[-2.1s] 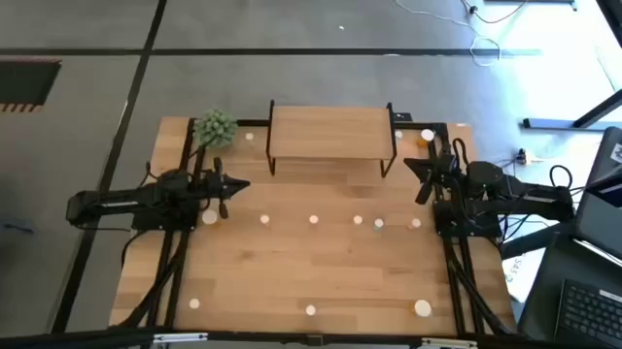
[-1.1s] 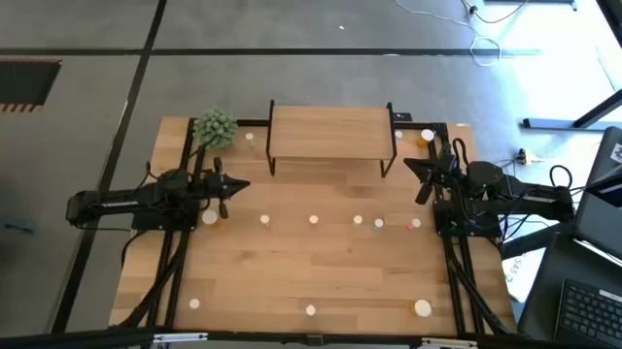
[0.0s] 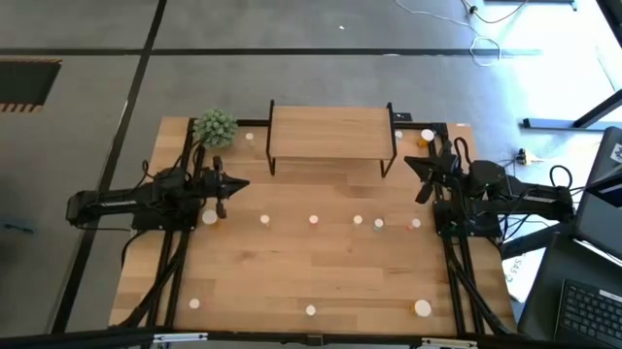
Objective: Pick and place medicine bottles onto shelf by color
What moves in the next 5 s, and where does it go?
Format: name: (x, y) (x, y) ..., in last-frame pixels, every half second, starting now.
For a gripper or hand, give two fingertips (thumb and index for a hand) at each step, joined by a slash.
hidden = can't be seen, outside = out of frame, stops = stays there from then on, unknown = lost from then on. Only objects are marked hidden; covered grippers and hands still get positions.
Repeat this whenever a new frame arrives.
robot's left gripper: (250, 184)/(250, 184) (250, 178)/(250, 178) (251, 194)/(251, 194) (249, 196)/(250, 197) (251, 201)/(255, 203) (261, 198)/(265, 200) (248, 196)/(253, 200) (255, 212)/(260, 216) (261, 216)/(266, 221) stops
robot's right gripper: (404, 158)/(404, 158) (403, 159)/(404, 158) (403, 159)/(404, 158) (403, 159)/(404, 158) (403, 159)/(404, 158) (403, 159)/(404, 158) (403, 159)/(403, 159) (398, 161)/(398, 160) (395, 153)/(396, 152) (389, 155)/(389, 155) (385, 166)/(385, 165)

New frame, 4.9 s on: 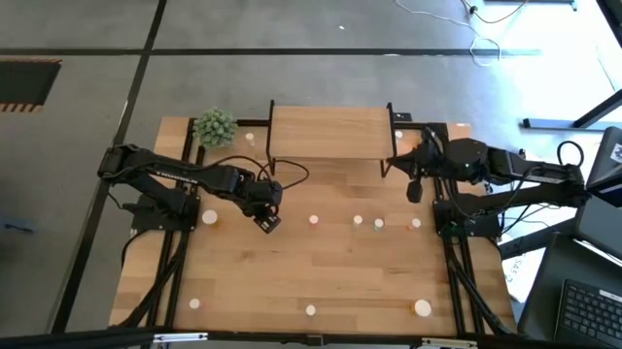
robot's right gripper: (386, 162)/(386, 161) (381, 195)/(381, 194) stops

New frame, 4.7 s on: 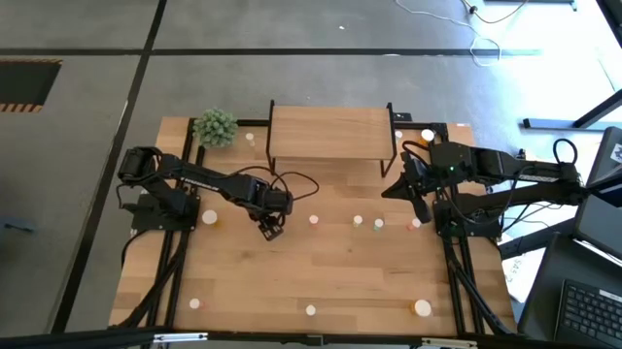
robot's left gripper: (263, 214)/(270, 224) (264, 215)/(269, 223) (265, 215)/(270, 223) (265, 216)/(270, 222) (265, 217)/(269, 222) (269, 215)/(272, 220) (279, 189)/(282, 194) (278, 149)/(282, 154) (276, 119)/(280, 123) (283, 113)/(286, 118) (277, 107)/(280, 112)

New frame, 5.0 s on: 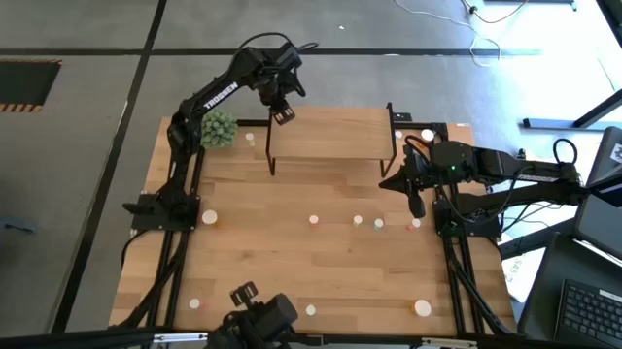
robot's right gripper: (379, 186)/(379, 186) (380, 166)/(380, 166) (380, 164)/(381, 164) (380, 164)/(381, 164) (380, 164)/(380, 164) (385, 148)/(385, 148) stops

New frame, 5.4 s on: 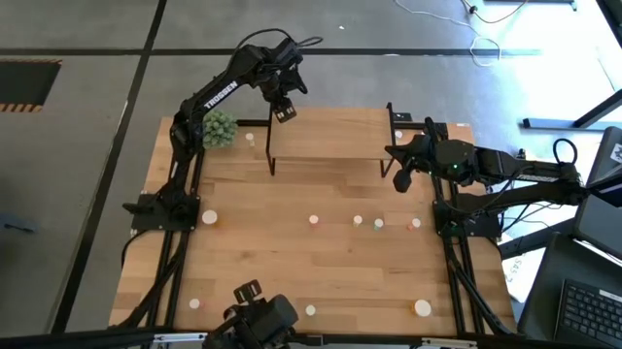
robot's left gripper: (281, 101)/(285, 110) (277, 112)/(282, 121) (284, 147)/(288, 158) (284, 174)/(291, 183) (279, 197)/(286, 207) (276, 210)/(282, 221) (276, 210)/(282, 221) (278, 202)/(284, 213) (278, 202)/(284, 213) (278, 204)/(283, 215) (280, 196)/(285, 207)
robot's right gripper: (385, 148)/(385, 148) (385, 148)/(385, 148) (385, 148)/(385, 148) (385, 148)/(385, 148) (380, 158)/(381, 158) (379, 200)/(379, 200) (383, 215)/(383, 215) (380, 212)/(380, 211) (390, 216)/(391, 207) (408, 224)/(413, 212) (418, 226)/(427, 217)

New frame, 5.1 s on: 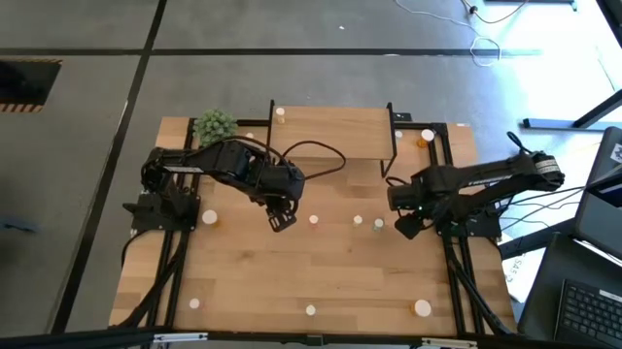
human hand: outside outside (74, 8)/(67, 12) (180, 8)/(173, 12) (245, 6)/(240, 9) (314, 12)/(308, 16) (409, 14)/(404, 20) (450, 27)/(445, 31) (498, 38)/(492, 43) (521, 21)/(515, 25) (540, 8)/(534, 12)

